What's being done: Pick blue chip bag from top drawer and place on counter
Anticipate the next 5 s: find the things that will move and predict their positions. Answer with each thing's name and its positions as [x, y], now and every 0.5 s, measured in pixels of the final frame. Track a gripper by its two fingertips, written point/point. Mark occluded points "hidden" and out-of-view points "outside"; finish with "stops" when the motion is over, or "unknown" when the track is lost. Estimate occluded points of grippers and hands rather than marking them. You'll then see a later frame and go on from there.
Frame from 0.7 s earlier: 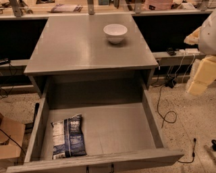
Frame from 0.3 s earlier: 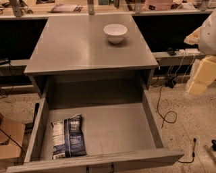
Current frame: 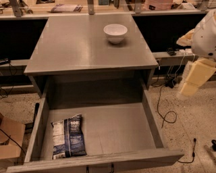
robot gripper: [180, 98]/[177, 43] [166, 99]/[166, 46] [153, 107]/[153, 55] [138, 118]/[135, 67] [125, 127]/[120, 78] [114, 134]/[109, 87] [102, 140]/[97, 96] [90, 147]/[85, 105] [81, 149]/[76, 109] [72, 149]/[70, 111] [65, 149]/[63, 115]

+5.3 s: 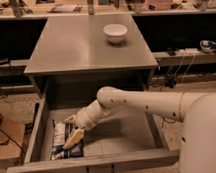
blue chip bag: [67, 140] [66, 140] [72, 130] [81, 110] [84, 97] [80, 88] [72, 73] [61, 56] [55, 42] [56, 32] [57, 22]
robot gripper: [64, 148]/[64, 121] [63, 146]/[64, 123] [70, 134]/[72, 111] [81, 113]/[84, 89] [84, 100]/[88, 76] [81, 91]/[85, 67] [73, 76]/[75, 54] [61, 58]/[63, 38] [54, 44]/[56, 24] [55, 34]/[58, 15] [57, 24]/[61, 6]

